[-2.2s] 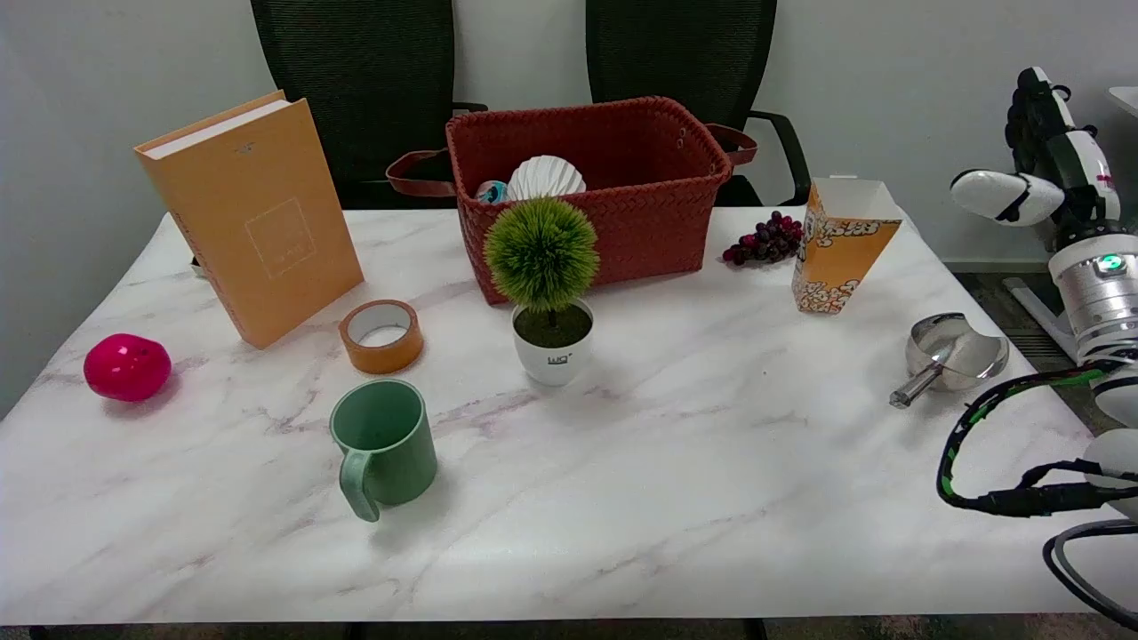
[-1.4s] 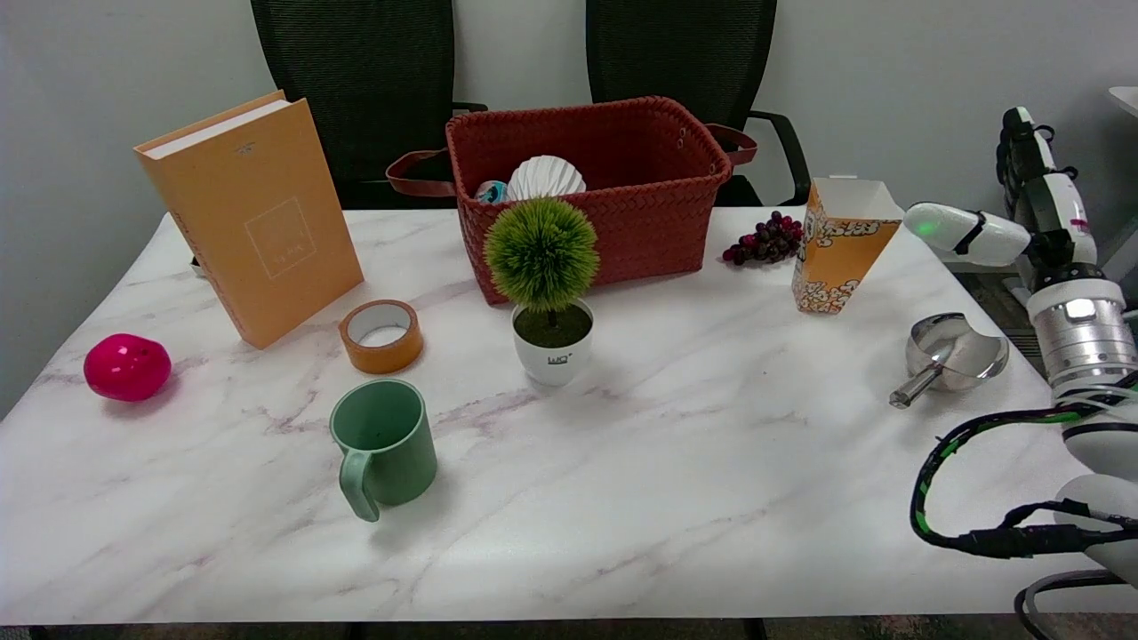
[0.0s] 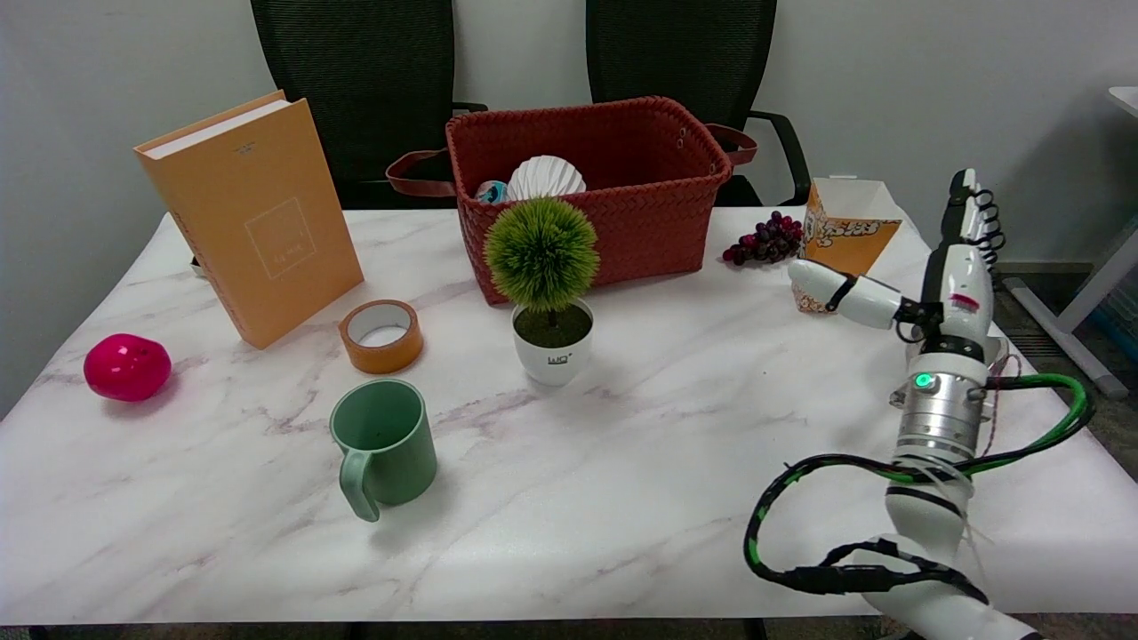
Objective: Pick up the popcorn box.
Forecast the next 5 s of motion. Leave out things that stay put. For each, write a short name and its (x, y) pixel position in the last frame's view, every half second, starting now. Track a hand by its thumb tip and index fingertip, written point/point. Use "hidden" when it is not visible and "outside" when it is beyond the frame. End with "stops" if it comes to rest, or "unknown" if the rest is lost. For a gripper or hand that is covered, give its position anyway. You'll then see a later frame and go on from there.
right robot hand: (791, 268)/(967, 171) (754, 279)/(923, 199) (761, 266)/(926, 213) (768, 252)/(930, 228) (769, 242)/(926, 231) (766, 228)/(915, 226) (765, 217)/(906, 222) (779, 218)/(921, 228) (793, 217)/(936, 233) (793, 207)/(925, 225) (794, 197)/(914, 215)

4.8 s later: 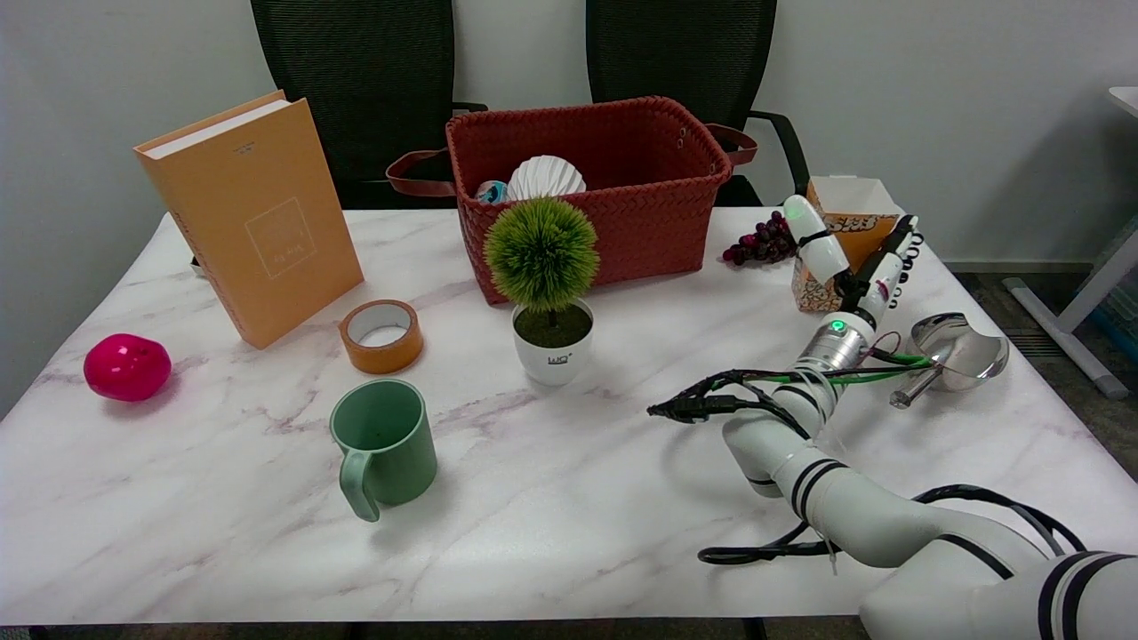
orange popcorn box: (841, 240) (841, 240) (841, 241) (841, 241) (841, 242) (841, 242) (837, 245) (836, 251) (836, 258) (836, 265) (839, 249)
right robot hand: (791, 199)/(912, 217) (798, 194)/(918, 212) (793, 204)/(918, 215) (788, 215)/(918, 219) (782, 226)/(918, 222) (776, 229)/(910, 219) (785, 231)/(913, 219) (790, 231)/(911, 227) (793, 231)/(908, 237) (797, 231)/(905, 247) (801, 212)/(915, 226)

